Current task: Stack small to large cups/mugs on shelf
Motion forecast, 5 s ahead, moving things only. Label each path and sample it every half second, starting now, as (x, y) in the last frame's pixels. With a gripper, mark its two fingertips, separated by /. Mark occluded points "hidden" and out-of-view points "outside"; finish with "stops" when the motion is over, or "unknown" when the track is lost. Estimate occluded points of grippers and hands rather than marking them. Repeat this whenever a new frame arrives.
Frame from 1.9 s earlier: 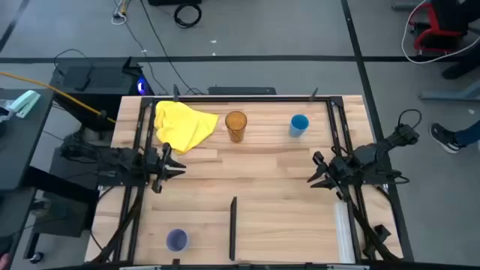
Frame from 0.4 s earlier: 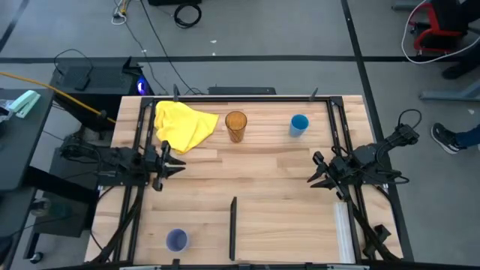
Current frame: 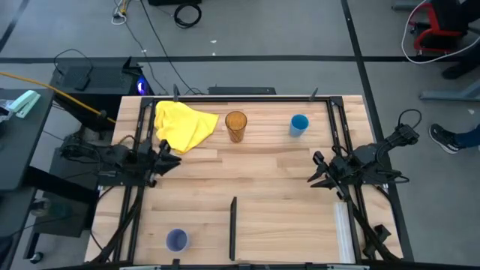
robot's left gripper: (182, 160)/(181, 163) (158, 143)/(155, 146) (142, 135)/(139, 138) (128, 124)/(124, 126) (161, 136)/(159, 139) (177, 128)/(179, 131) (188, 114)/(191, 116) (216, 104)/(219, 106) (224, 112)/(228, 116) (226, 116)/(231, 119) (229, 117)/(231, 119)
robot's right gripper: (310, 185)/(307, 181) (331, 164)/(327, 160) (341, 157)/(336, 153) (359, 138)/(354, 134) (358, 127)/(352, 123) (355, 128)/(350, 125) (342, 131)/(338, 128) (333, 137)/(329, 134) (325, 143)/(321, 140) stops

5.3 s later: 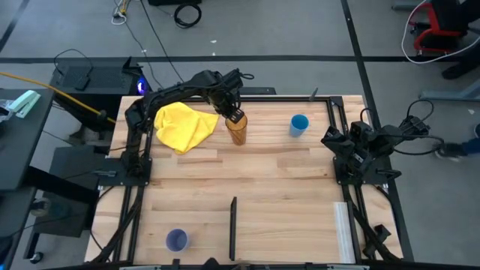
amber translucent cup: (237, 128) (236, 143) (243, 158) (250, 166) (250, 169) (250, 172) (257, 170) (261, 173) (265, 174) (267, 173) (269, 174)
robot's left gripper: (231, 117)/(231, 118) (233, 129)/(233, 129) (244, 156)/(244, 156) (249, 155)/(249, 155) (248, 158)/(248, 158) (247, 160)/(247, 160) (254, 160)/(254, 160) (258, 162)/(259, 163) (261, 162)/(261, 163) (261, 161)/(262, 164) (268, 155)/(270, 160)
robot's right gripper: (324, 144)/(320, 140) (324, 143)/(320, 140) (323, 144)/(319, 141) (318, 145)/(315, 143) (316, 147)/(313, 144) (313, 148)/(310, 146) (312, 149)/(310, 146) (309, 152)/(307, 149) (305, 155)/(303, 152) stops

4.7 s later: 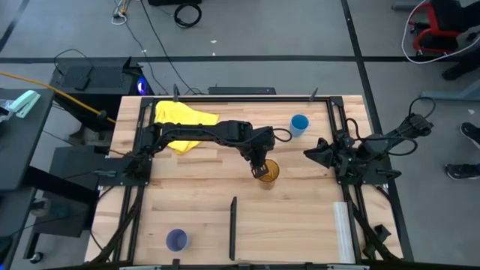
amber translucent cup: (268, 173) (270, 174) (270, 174) (270, 174) (270, 174) (270, 174) (270, 174) (271, 174) (274, 170) (289, 172) (312, 179)
robot's left gripper: (261, 160)/(263, 164) (263, 152)/(265, 158) (231, 145)/(233, 151) (219, 137)/(222, 143) (186, 147)/(190, 152) (180, 153)/(184, 156) (182, 155)/(185, 158) (183, 155)/(187, 158) (184, 155)/(188, 158) (188, 155)/(191, 158) (189, 155)/(192, 157)
robot's right gripper: (305, 155)/(303, 152) (305, 155)/(303, 153) (310, 146)/(308, 145) (305, 148)/(307, 146) (291, 160)/(294, 157) (282, 164)/(285, 161) (278, 167)/(281, 164) (276, 169)/(278, 166) (276, 164)/(277, 164) (289, 145)/(289, 145) (320, 158)/(320, 158)

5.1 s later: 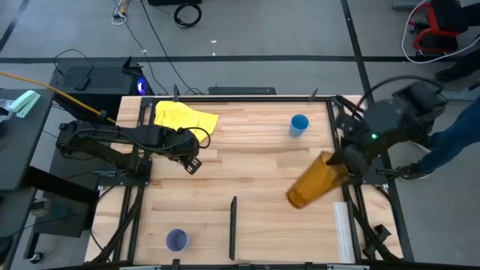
amber translucent cup: (317, 181) (330, 221) (337, 228) (333, 225) (334, 223) (335, 220) (335, 220) (335, 220) (335, 220) (335, 220) (337, 224)
robot's right gripper: (327, 166)/(327, 166) (337, 206)/(337, 206) (344, 215)/(344, 215) (340, 212)/(340, 212) (342, 211)/(342, 211) (343, 212)/(344, 209) (344, 215)/(347, 209) (346, 218)/(349, 211) (330, 200)/(333, 196) (320, 190)/(320, 190) (332, 204)/(332, 204)

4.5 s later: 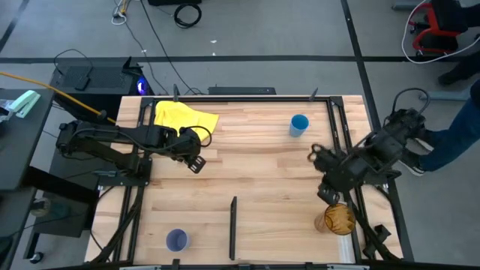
amber translucent cup: (335, 220) (337, 224) (340, 229) stops
robot's left gripper: (195, 155)/(197, 156) (195, 155)/(197, 156) (195, 155)/(197, 156) (195, 156)/(196, 157) (171, 173)/(172, 175) (157, 204)/(159, 206) (166, 225)/(169, 228) (168, 226)/(172, 231) (170, 229)/(175, 235) (172, 230)/(175, 233) (176, 231)/(176, 231)
robot's right gripper: (320, 190)/(320, 190) (332, 204)/(332, 204) (341, 210)/(341, 210) (329, 199)/(329, 199) (317, 185)/(317, 184) (305, 164)/(306, 163) (301, 148)/(301, 148) stops

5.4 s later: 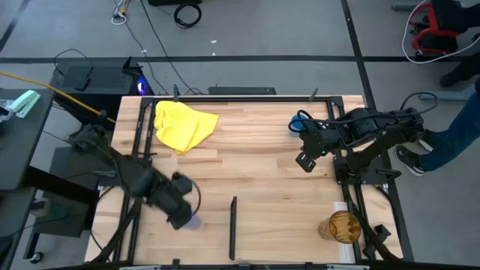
purple plastic cup: (188, 220) (212, 161) (244, 146) (247, 152) (249, 157) (250, 159) (253, 162) (255, 164) (257, 168) (258, 173) (258, 174)
robot's left gripper: (179, 208)/(179, 208) (201, 151)/(201, 151) (237, 136)/(237, 136) (245, 146)/(245, 146) (246, 145)/(246, 145) (247, 148)/(247, 149) (251, 153)/(251, 154) (252, 152)/(254, 156) (256, 158)/(258, 163) (258, 162)/(260, 167) (257, 150)/(259, 156)

